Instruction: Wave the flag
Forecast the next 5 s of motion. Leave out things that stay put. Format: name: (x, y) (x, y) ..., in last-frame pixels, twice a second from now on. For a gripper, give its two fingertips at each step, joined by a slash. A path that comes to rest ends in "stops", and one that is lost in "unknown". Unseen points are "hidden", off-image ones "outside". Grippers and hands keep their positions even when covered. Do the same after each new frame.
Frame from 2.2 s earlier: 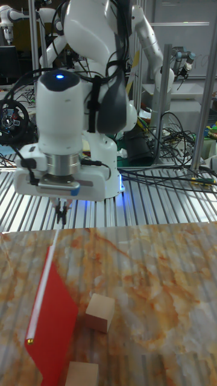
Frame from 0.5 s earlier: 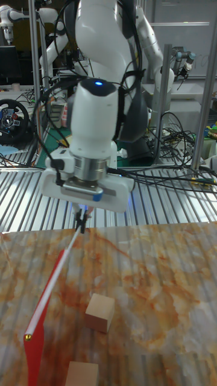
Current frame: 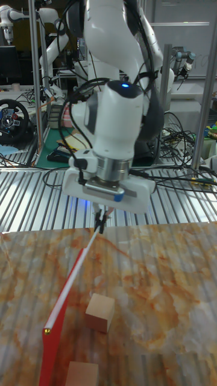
red flag with white pole: (60, 315) (74, 311) (65, 315) (46, 323) (37, 317) (28, 311) (21, 306) (22, 307) (22, 307) (33, 307) (44, 308)
robot gripper: (96, 232)/(101, 233) (104, 229)/(109, 231) (93, 228)/(99, 230) (74, 228)/(80, 230) (57, 223)/(63, 225) (39, 217)/(45, 219) (25, 212)/(31, 215) (37, 212)/(43, 214) (47, 211)/(53, 213) (65, 215)/(71, 217) (82, 220)/(88, 221)

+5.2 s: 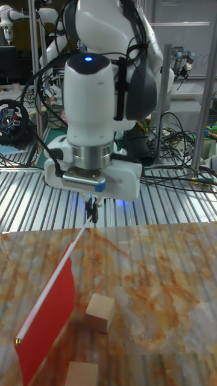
red flag with white pole: (48, 308) (44, 321) (39, 338) (38, 348) (49, 347) (59, 347) (65, 348) (66, 351) (64, 352) (62, 353) (61, 353)
robot gripper: (89, 221)/(95, 222) (80, 228)/(86, 229) (69, 237)/(74, 238) (65, 244)/(71, 245) (81, 255)/(86, 257) (97, 266)/(102, 268) (104, 273)/(109, 275) (104, 277)/(109, 279) (102, 279)/(107, 280) (100, 281)/(105, 282) (99, 282)/(104, 283)

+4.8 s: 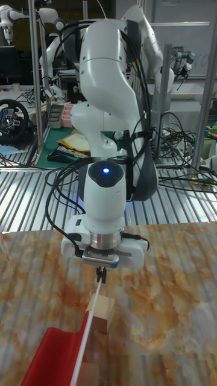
robot gripper: (98, 282)/(103, 283) (99, 283)/(105, 284) (100, 284)/(105, 286) (100, 287)/(105, 288) (100, 289)/(105, 290) (96, 288)/(109, 291) (92, 288)/(112, 292) (88, 287)/(117, 292) (85, 286)/(119, 293) (84, 286)/(119, 292) (84, 284)/(119, 291)

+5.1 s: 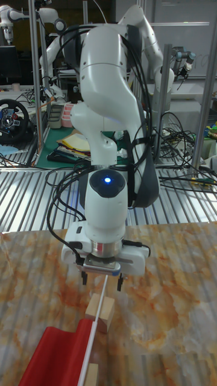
robot gripper: (84, 284)/(119, 291) (83, 280)/(118, 286) (82, 277)/(117, 281) (80, 270)/(116, 274) (78, 265)/(116, 268) (77, 249)/(115, 251) (77, 240)/(115, 241) (79, 239)/(112, 240) (81, 237)/(109, 238) (83, 236)/(106, 237) (85, 235)/(102, 235)

